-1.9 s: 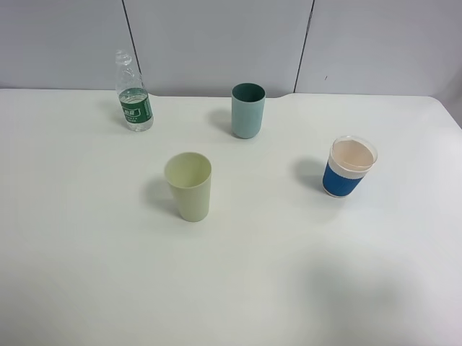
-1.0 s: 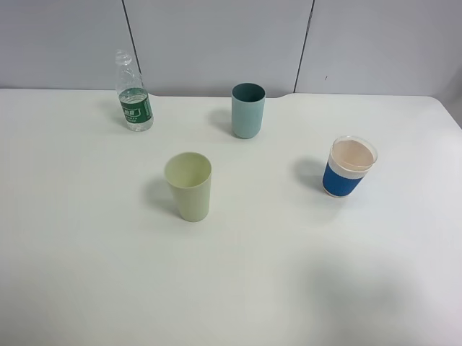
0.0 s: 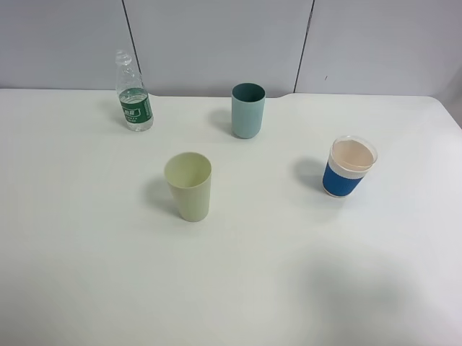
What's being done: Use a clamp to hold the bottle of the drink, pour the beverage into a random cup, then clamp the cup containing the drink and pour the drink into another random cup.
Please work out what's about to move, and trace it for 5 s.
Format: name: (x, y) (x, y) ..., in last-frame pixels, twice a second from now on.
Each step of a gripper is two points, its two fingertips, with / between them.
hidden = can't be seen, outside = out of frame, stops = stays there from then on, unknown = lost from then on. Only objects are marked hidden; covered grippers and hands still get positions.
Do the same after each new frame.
left gripper: outside outside outside outside outside (19, 139)/(17, 133) (74, 142)/(69, 136) (112, 138)/(95, 126) (131, 130)/(104, 120) (147, 123)/(112, 114) (156, 116)/(117, 108)

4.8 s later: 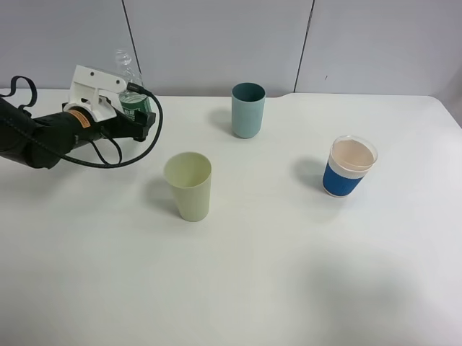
clear plastic bottle with green label: (134, 95) (134, 95) (134, 95) (135, 95) (137, 94) (134, 94) (123, 91) (112, 93) (110, 105) (119, 122) (123, 138)
left gripper: (155, 118)/(116, 108) (158, 114)/(118, 106) (162, 110)/(121, 104) (161, 104)/(124, 101) (160, 97)/(128, 97) (156, 99)/(124, 96) (144, 100)/(111, 90) (133, 108)/(100, 89) (130, 127)/(100, 95) (134, 146)/(108, 97) (126, 164)/(120, 115)

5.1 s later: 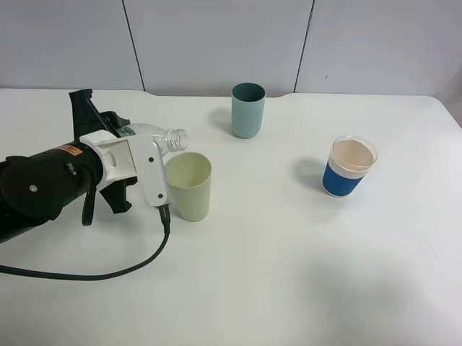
clear plastic bottle with green label: (124, 142) (119, 133) (116, 130) (114, 127) (112, 126) (111, 125) (110, 123) (111, 120) (112, 116) (112, 112) (113, 107)
left gripper: (124, 169)/(123, 120) (113, 156)/(121, 111) (110, 153)/(120, 108) (107, 150)/(118, 104) (105, 148)/(118, 102) (103, 146)/(118, 101) (101, 143)/(119, 98) (100, 139)/(121, 93) (101, 134)/(122, 87) (99, 129)/(124, 82) (98, 124)/(127, 77)

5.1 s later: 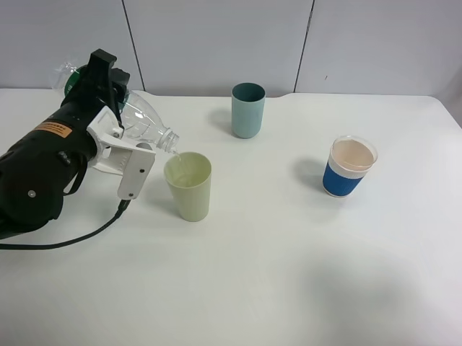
clear plastic bottle with green label: (114, 106) (117, 104) (114, 101) (98, 91) (65, 63) (41, 62) (49, 72) (79, 107) (95, 116) (100, 121) (102, 125)
left gripper: (99, 122)/(128, 75) (99, 119)/(133, 75) (100, 116)/(126, 74) (104, 111)/(91, 77) (103, 86)/(47, 69) (83, 73)/(26, 72) (88, 81)/(38, 88) (108, 115)/(65, 118) (122, 123)/(82, 122) (127, 129)/(88, 128) (135, 135)/(84, 130)

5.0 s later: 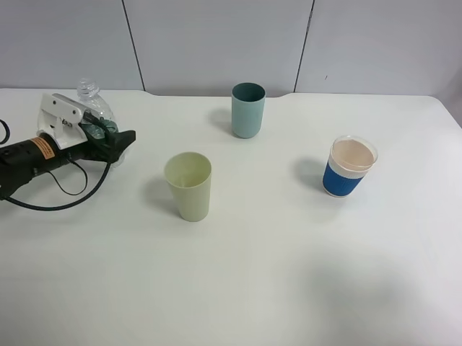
left gripper: (135, 135)/(84, 130) (132, 140)/(77, 135) (111, 143)/(56, 135) outside outside outside outside outside outside outside outside

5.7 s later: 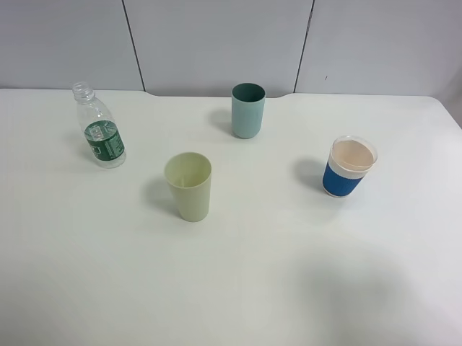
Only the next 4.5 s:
right gripper: outside outside outside outside (367, 153)/(368, 147) (279, 185)/(280, 179) (260, 209)/(261, 203) (239, 213)/(241, 208) (216, 234)/(219, 229) (199, 232)/(203, 226)

